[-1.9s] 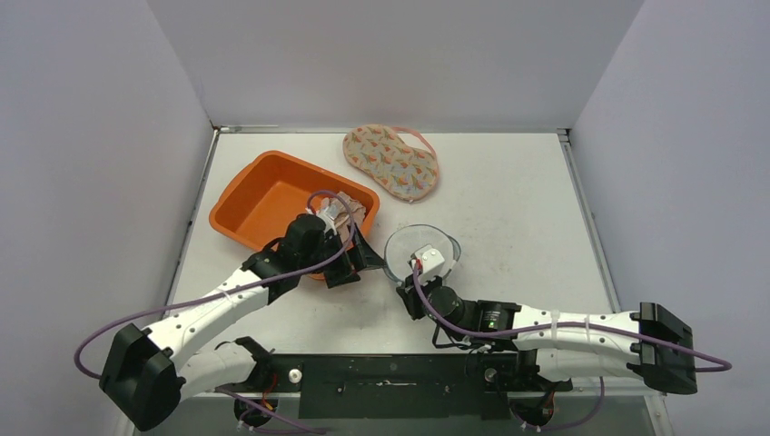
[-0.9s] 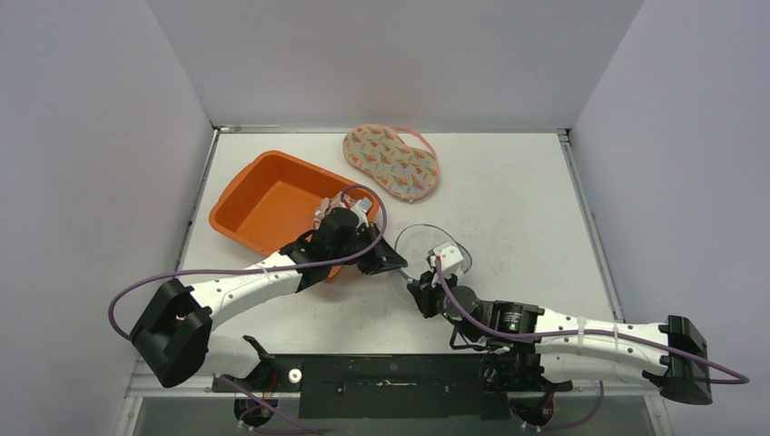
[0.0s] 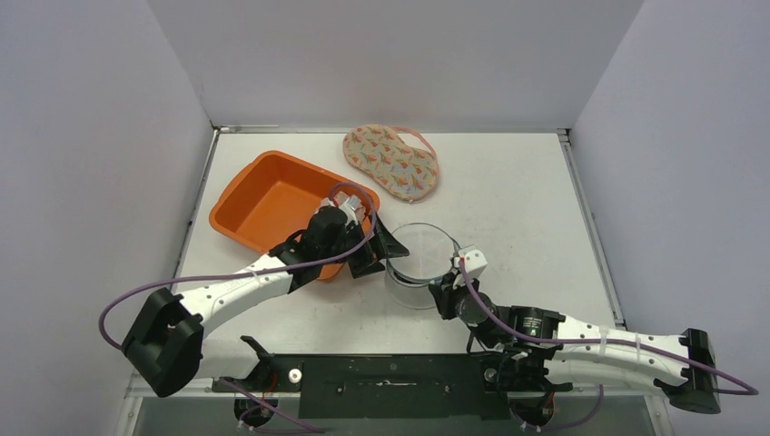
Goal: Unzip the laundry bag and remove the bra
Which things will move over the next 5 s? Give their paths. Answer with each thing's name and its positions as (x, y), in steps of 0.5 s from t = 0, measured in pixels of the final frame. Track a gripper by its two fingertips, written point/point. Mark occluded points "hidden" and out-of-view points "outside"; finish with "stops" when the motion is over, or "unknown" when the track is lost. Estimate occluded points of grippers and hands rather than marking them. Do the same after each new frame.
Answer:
white mesh laundry bag: (422, 265) (413, 259) (412, 260) (416, 270) (417, 271) (419, 272) (419, 272) (418, 273) (416, 264) (403, 233) (408, 241)
robot's left gripper: (387, 266)/(408, 252) (389, 290)/(410, 276) (393, 281)/(407, 270) (397, 269)/(397, 269) (397, 269)/(397, 269) (393, 271)/(401, 265) (391, 269)/(399, 264) (390, 272)/(397, 268) (388, 277)/(395, 273) (336, 251)/(359, 239) (306, 243)/(330, 232)
robot's right gripper: (431, 285)/(431, 285) (414, 287)/(414, 287) (404, 287)/(405, 287) (413, 285)/(413, 285) (426, 286)/(426, 286) (418, 289)/(445, 280) (428, 275)/(447, 286) (425, 281)/(439, 299) (435, 284)/(435, 284) (407, 232)/(408, 232) (405, 267)/(405, 267)

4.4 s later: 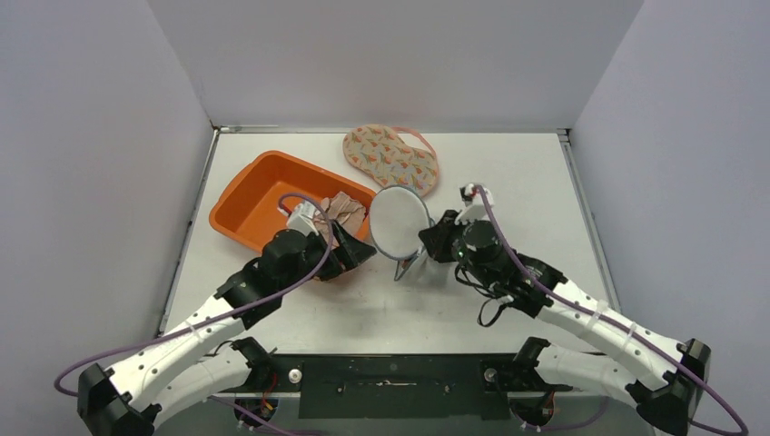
white mesh laundry bag: (402, 231) (407, 240) (412, 248) (417, 256) (416, 257) (418, 258) (423, 256) stops
robot's left gripper: (353, 260)/(375, 249) (304, 242)/(328, 230) (320, 261)/(345, 251) (331, 267)/(355, 259) (352, 266)/(375, 258) (377, 265)/(395, 260) (389, 255)/(394, 253) (402, 242)/(402, 242) (426, 244)/(426, 244) (433, 251)/(433, 251) (437, 253)/(437, 253)
robot's right gripper: (421, 234)/(422, 234) (396, 253)/(397, 253) (424, 269)/(425, 268) (432, 255)/(461, 248) (400, 267)/(431, 255) (425, 266)/(454, 259) (431, 266)/(459, 260) (445, 261)/(473, 258) (438, 237)/(468, 244) (426, 227)/(456, 235) (435, 232)/(446, 236)

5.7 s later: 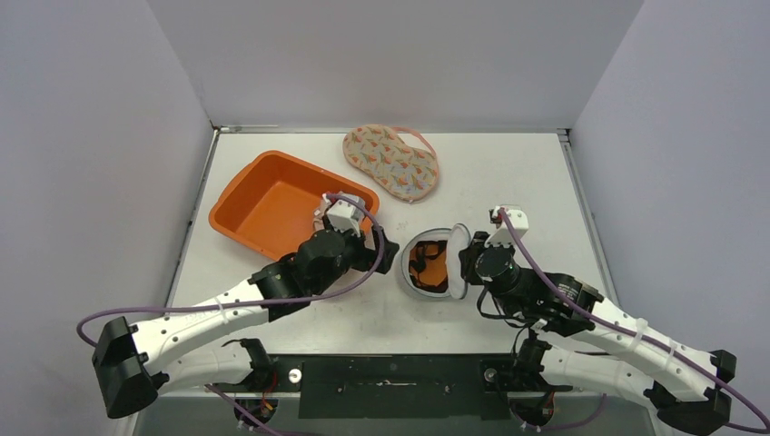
white mesh laundry bag: (434, 261) (440, 264) (442, 273) (444, 282) (434, 276) (429, 272) (428, 268) (427, 265) (433, 269) stops
orange bra with black straps: (431, 266) (433, 266) (426, 268) (420, 270) (414, 270) (410, 269) (412, 264) (415, 260) (419, 267) stops
robot's left gripper: (369, 237)/(398, 245) (396, 255)/(412, 261) (401, 251)/(401, 251) (394, 254)/(394, 254) (383, 258)/(383, 258) (379, 269)/(379, 269) (379, 271)/(379, 271) (388, 261)/(388, 261) (390, 271)/(390, 271) stops
robot's right gripper: (462, 252)/(465, 252) (468, 257)/(471, 257) (488, 255)/(509, 259) (456, 243)/(479, 246) (434, 272)/(454, 277) (424, 275)/(444, 283) (437, 275)/(438, 275) (444, 255)/(444, 255) (437, 276)/(462, 276) (419, 251)/(446, 253) (429, 260)/(447, 261)

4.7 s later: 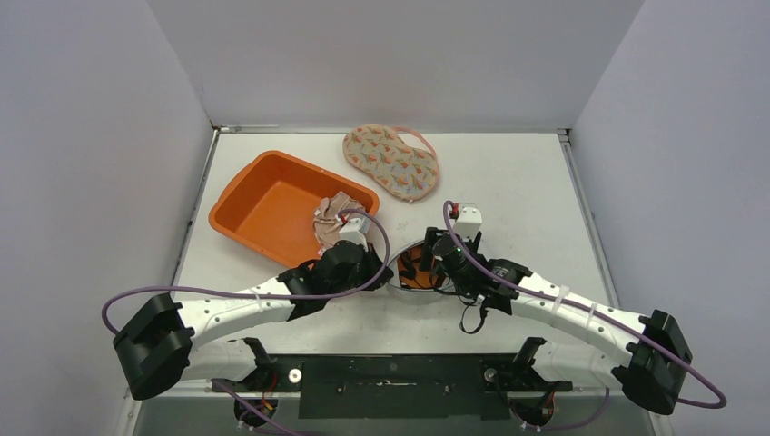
orange bra with black straps: (421, 269) (421, 269) (421, 269) (421, 269) (419, 269) (416, 268) (415, 262) (415, 267) (415, 242) (397, 238) (387, 243)
robot's left gripper: (393, 273)/(393, 273) (393, 273)/(393, 273) (393, 274)/(393, 274) (393, 275)/(393, 275) (393, 275)/(393, 275) (397, 267)/(397, 267) (396, 260)/(396, 260) (391, 268)/(392, 268) (372, 257)/(390, 255) (334, 227)/(357, 228) (354, 223)/(368, 252)
robot's right gripper: (424, 252)/(447, 253) (426, 261)/(441, 262) (426, 257)/(448, 257) (425, 256)/(439, 255) (430, 258)/(431, 258) (420, 259)/(421, 259) (421, 248)/(422, 248) (425, 254)/(426, 254) (435, 226)/(436, 226) (420, 216)/(421, 216) (403, 225)/(403, 224)

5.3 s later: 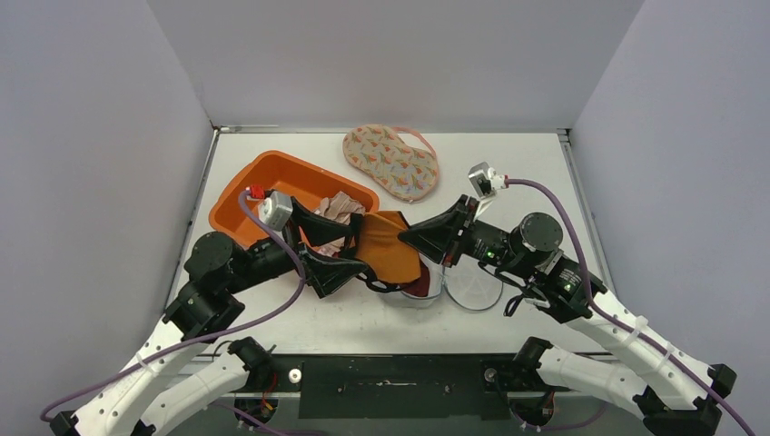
orange bra with black straps: (385, 251) (385, 259) (383, 260) (380, 261) (375, 257) (359, 238) (308, 181) (291, 195) (289, 196) (284, 203) (279, 208)
robot's left gripper: (355, 229)/(368, 261) (351, 232)/(359, 270) (371, 245)/(371, 275) (360, 231)/(369, 264) (371, 250)/(372, 257) (354, 232)/(355, 233) (294, 191)/(294, 190) (285, 200)/(286, 200) (284, 203)/(286, 201) (268, 209)/(284, 193) (272, 184)/(276, 180)
robot's right gripper: (402, 232)/(402, 231) (406, 236)/(406, 235) (400, 234)/(400, 233) (397, 237)/(397, 236) (397, 238)/(397, 237) (410, 244)/(426, 220) (434, 253)/(460, 245) (434, 265)/(461, 257) stops

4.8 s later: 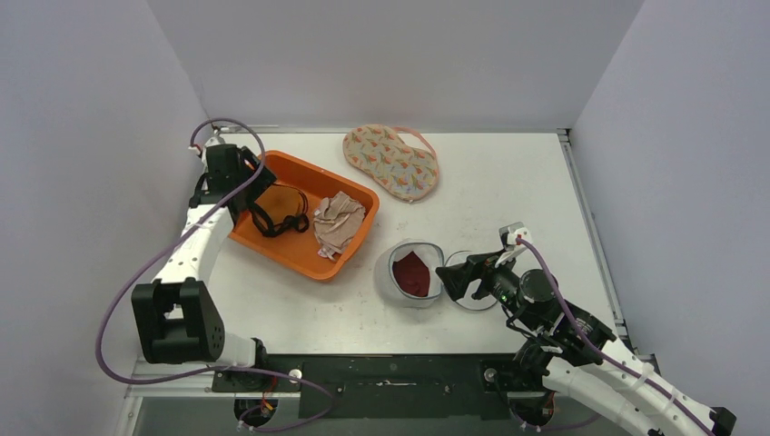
white mesh laundry bag: (439, 278) (439, 278) (439, 278) (439, 278) (437, 277) (435, 276) (432, 275) (424, 272) (418, 249) (427, 261) (436, 270)
dark red garment: (411, 275) (411, 275) (411, 275) (411, 275) (410, 275) (409, 275) (407, 275) (407, 275) (410, 256) (411, 264) (411, 273)
robot's left gripper: (259, 191)/(273, 176) (283, 203)/(283, 202) (284, 202)/(290, 196) (374, 251)/(397, 252) (379, 264)/(399, 266) (389, 266)/(389, 266) (385, 267)/(385, 267) (386, 271)/(386, 271) (390, 248)/(390, 248) (380, 277)/(380, 277) (383, 282)/(386, 282)
robot's right gripper: (437, 268)/(465, 257) (437, 268)/(464, 258) (441, 266)/(469, 260) (436, 274)/(466, 274) (432, 285)/(459, 291) (427, 283)/(448, 295) (427, 288)/(444, 304) (429, 278)/(430, 278) (430, 241)/(431, 241) (444, 281)/(447, 281) (420, 274)/(442, 269)

